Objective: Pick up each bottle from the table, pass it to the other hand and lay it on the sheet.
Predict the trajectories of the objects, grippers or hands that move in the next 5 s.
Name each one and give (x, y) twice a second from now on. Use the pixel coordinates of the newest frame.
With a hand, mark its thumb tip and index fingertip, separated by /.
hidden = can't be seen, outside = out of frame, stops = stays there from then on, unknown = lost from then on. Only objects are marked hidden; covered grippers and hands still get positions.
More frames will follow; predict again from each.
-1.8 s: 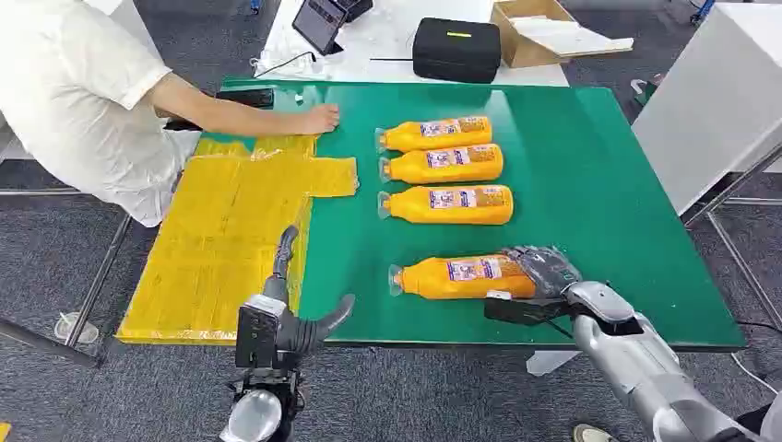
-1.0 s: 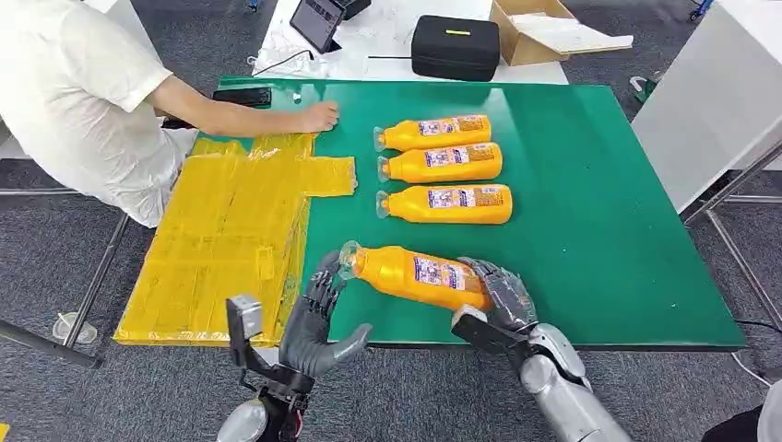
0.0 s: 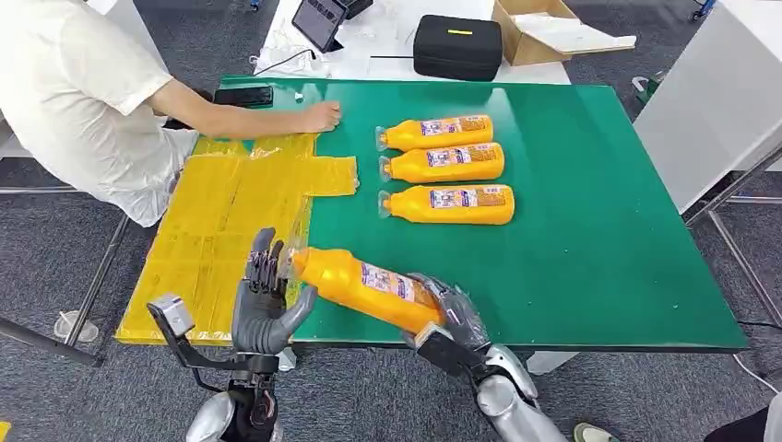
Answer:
orange detergent bottle: (367, 288) (364, 285) (346, 284) (317, 284) (296, 280) (278, 273) (252, 261) (239, 272) (237, 279) (251, 258) (253, 256)
orange detergent bottle: (448, 204) (448, 204) (448, 204) (448, 204) (448, 204) (448, 204) (456, 227) (458, 260) (456, 273) stops
left robot hand: (312, 288)/(271, 230) (308, 286)/(278, 230) (322, 292)/(301, 233) (336, 291)/(313, 232) (323, 282)/(299, 233) (303, 272)/(280, 235) (284, 265)/(232, 238) (276, 284)/(234, 245) (274, 294)/(257, 246) (282, 283)/(274, 233) (282, 283)/(280, 232)
right robot hand: (409, 337)/(409, 275) (404, 335)/(405, 274) (392, 335)/(390, 271) (367, 335)/(367, 269) (354, 348)/(360, 271) (345, 364)/(357, 274) (360, 345)/(398, 261) (421, 302)/(500, 234) (449, 286)/(543, 225) (441, 284)/(528, 222) (435, 284)/(518, 221)
human hand on the right: (332, 105)/(341, 114) (332, 105)/(341, 114) (331, 104)/(339, 113) (331, 104)/(338, 112) (337, 107)/(345, 116) (345, 111)/(354, 121) (404, 200)/(401, 219) (422, 227)/(420, 246) (373, 112)/(378, 124) (329, 91)/(336, 100) (312, 90)/(320, 98)

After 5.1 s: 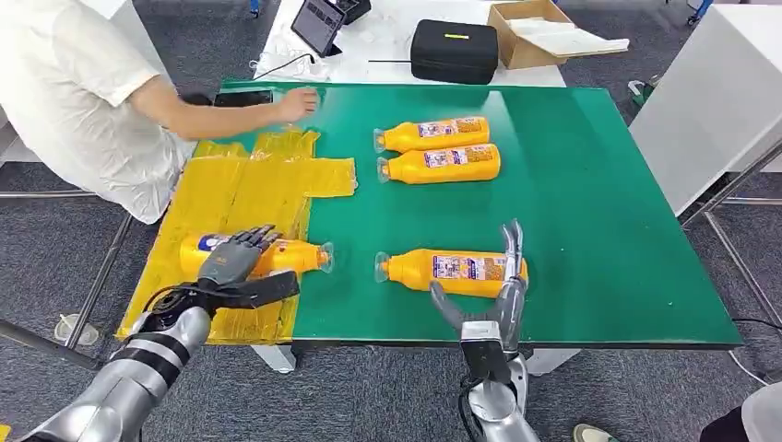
orange detergent bottle: (253, 256) (253, 269) (254, 268) (248, 203) (257, 142) stops
orange detergent bottle: (456, 274) (456, 274) (456, 274) (456, 273) (456, 272) (455, 268) (453, 264) (451, 260) (448, 254) (437, 255) (410, 267)
left robot hand: (281, 283)/(280, 233) (287, 302)/(290, 246) (296, 312)/(309, 250) (325, 331)/(342, 261) (344, 332)/(355, 258) (350, 331)/(358, 257) (353, 330)/(361, 256) (354, 329)/(363, 254) (353, 325)/(361, 251) (352, 322)/(347, 248) (349, 317)/(324, 247)
right robot hand: (434, 284)/(516, 221) (436, 291)/(515, 226) (432, 302)/(475, 238) (453, 301)/(469, 238) (467, 302)/(483, 242) (467, 298)/(482, 237) (461, 288)/(475, 228) (458, 279)/(468, 227) (464, 272)/(467, 235) (458, 279)/(462, 238) (425, 302)/(433, 249)
human hand on the right: (309, 89)/(318, 96) (218, 173)/(229, 183) (226, 219)/(225, 239) (237, 180)/(230, 206) (258, 105)/(260, 128) (320, 103)/(327, 115) (345, 103)/(352, 112) (354, 102)/(361, 111) (356, 104)/(365, 113) (354, 103)/(362, 112) (359, 91)/(366, 101)

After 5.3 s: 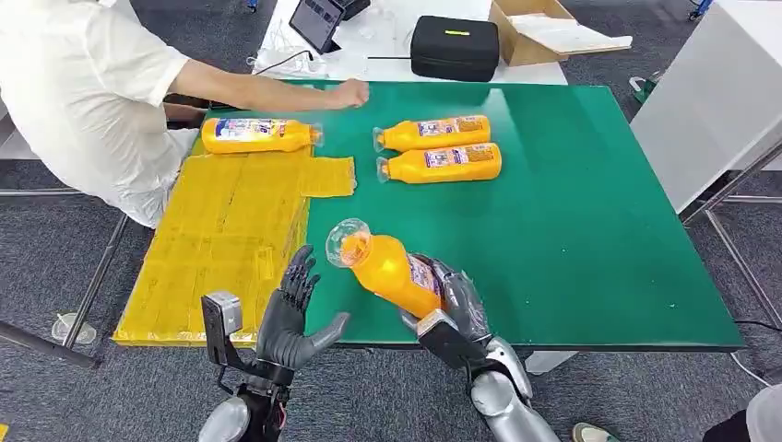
orange detergent bottle: (393, 274) (357, 271) (338, 272) (318, 273) (286, 270) (202, 250) (235, 259) (240, 259) stops
orange detergent bottle: (442, 162) (442, 164) (446, 201) (450, 238) (453, 267) stops
left robot hand: (347, 315)/(310, 247) (364, 316)/(320, 254) (354, 302)/(312, 249) (343, 288)/(304, 243) (319, 271)/(278, 237) (242, 242)/(183, 227) (266, 276)/(252, 227) (273, 272)/(271, 225) (283, 272)/(286, 225) (299, 280)/(301, 227) (322, 305)/(320, 232)
right robot hand: (406, 316)/(415, 255) (376, 317)/(381, 260) (360, 327)/(368, 260) (343, 337)/(355, 260) (332, 347)/(346, 261) (341, 359)/(356, 267) (380, 332)/(400, 242) (384, 329)/(402, 240) (377, 329)/(393, 243) (384, 324)/(398, 246) (464, 300)/(479, 236)
human hand on the right: (362, 84)/(368, 95) (409, 153)/(407, 172) (410, 188)/(405, 209) (411, 222)/(403, 245) (410, 226)/(402, 248) (401, 103)/(406, 117) (349, 96)/(358, 105) stops

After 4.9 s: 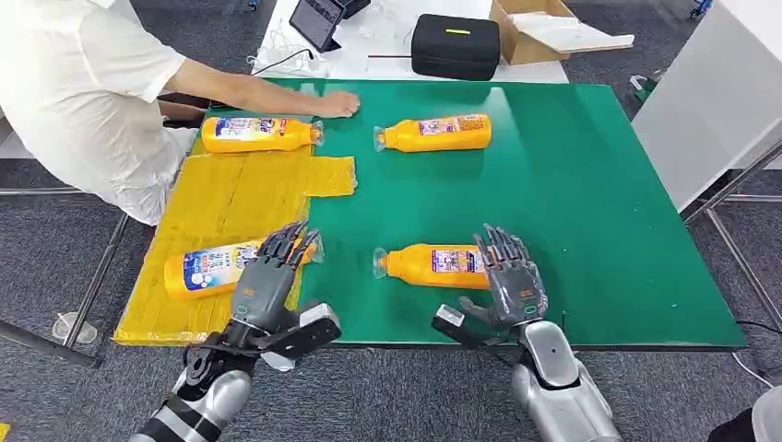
orange detergent bottle: (241, 264) (241, 264) (241, 264) (252, 181) (253, 168) stops
orange detergent bottle: (452, 266) (451, 266) (448, 259) (447, 253) (441, 252) (429, 259) (406, 262) (377, 271) (354, 274) (353, 263) (345, 265)
orange detergent bottle: (434, 133) (434, 133) (434, 133) (431, 136) (431, 136) (434, 134) (435, 134) (439, 146) (447, 204) (448, 265) (447, 271)
left robot hand: (320, 305)/(318, 232) (330, 306)/(328, 233) (351, 308)/(343, 230) (357, 302)/(348, 225) (363, 304)/(356, 226) (357, 300)/(313, 241) (348, 308)/(311, 250) (349, 313)/(314, 256) (359, 310)/(320, 252) (361, 305)/(320, 243) (364, 301)/(320, 235)
right robot hand: (462, 299)/(477, 236) (470, 303)/(489, 239) (474, 287)/(490, 225) (474, 272)/(483, 228) (472, 271)/(478, 233) (458, 305)/(466, 253) (436, 311)/(444, 254) (402, 320)/(411, 261) (369, 324)/(382, 267) (364, 317)/(382, 263) (364, 314)/(377, 261)
human hand on the right: (351, 96)/(359, 105) (349, 93)/(357, 103) (276, 232)/(268, 254) (271, 167)/(258, 192) (297, 101)/(298, 122) (345, 90)/(349, 107) (387, 112)/(385, 128) (418, 137)/(410, 155) (424, 190)/(411, 210) (422, 225)/(416, 244) (398, 152)/(403, 169)

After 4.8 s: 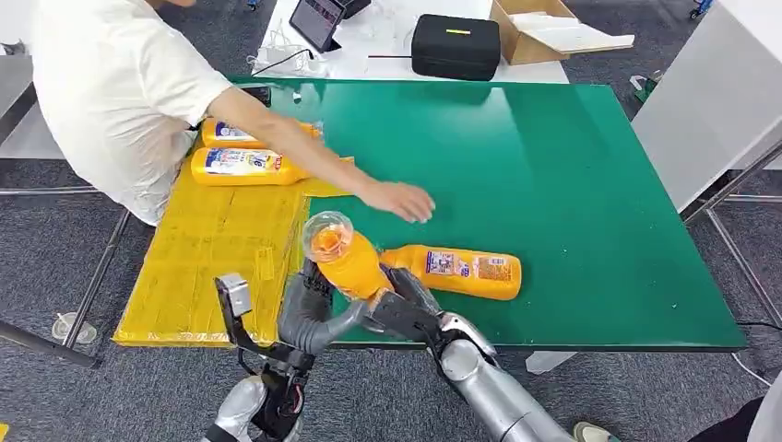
orange detergent bottle: (351, 263) (337, 269) (334, 267) (330, 268) (327, 268) (315, 267) (269, 258) (215, 251) (187, 260) (217, 276) (233, 280)
left robot hand: (363, 304)/(320, 242) (367, 295)/(319, 225) (360, 292)/(313, 222) (351, 289)/(313, 225) (341, 287)/(313, 228) (326, 281)/(303, 229) (286, 264)/(253, 223) (247, 256)/(198, 220) (237, 274)/(195, 224) (260, 290)/(248, 241) (270, 296)/(276, 248)
right robot hand: (364, 317)/(380, 264) (363, 308)/(373, 258) (362, 306)/(373, 252) (359, 308)/(371, 251) (357, 309)/(369, 251) (358, 309)/(372, 249) (370, 305)/(391, 240) (393, 308)/(410, 241) (424, 314)/(443, 230) (432, 313)/(447, 229) (429, 315)/(440, 232)
human hand on the right: (425, 199)/(431, 216) (358, 82)/(359, 98) (342, 83)/(347, 92) stops

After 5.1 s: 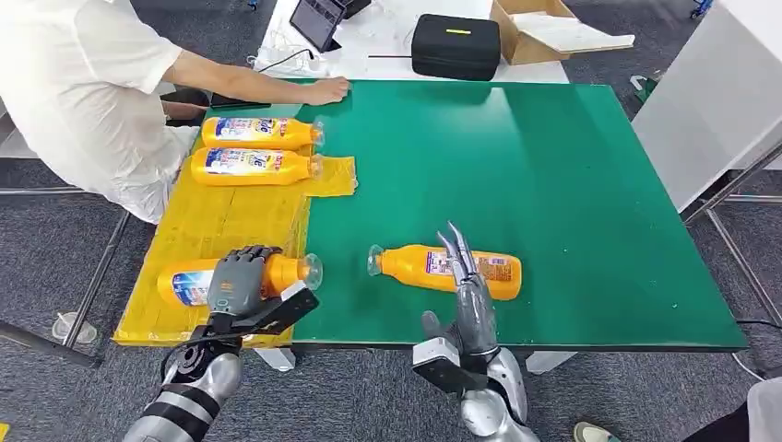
orange detergent bottle: (236, 280) (249, 281) (252, 276) (252, 275) (253, 270) stops
left robot hand: (271, 297)/(280, 249) (293, 298)/(298, 242) (297, 292)/(304, 238) (299, 293)/(306, 237) (308, 298)/(313, 237) (317, 302)/(320, 236) (327, 305)/(326, 234) (337, 308)/(332, 232) (349, 308)/(331, 229) (359, 308)/(330, 226) (362, 306)/(331, 225)
right robot hand: (428, 315)/(439, 233) (426, 308)/(435, 231) (418, 304)/(432, 228) (395, 306)/(431, 231) (390, 305)/(429, 231) (390, 306)/(428, 233) (398, 311)/(431, 239) (406, 316)/(433, 244) (439, 315)/(451, 248) (463, 317)/(474, 252) (470, 315)/(483, 252)

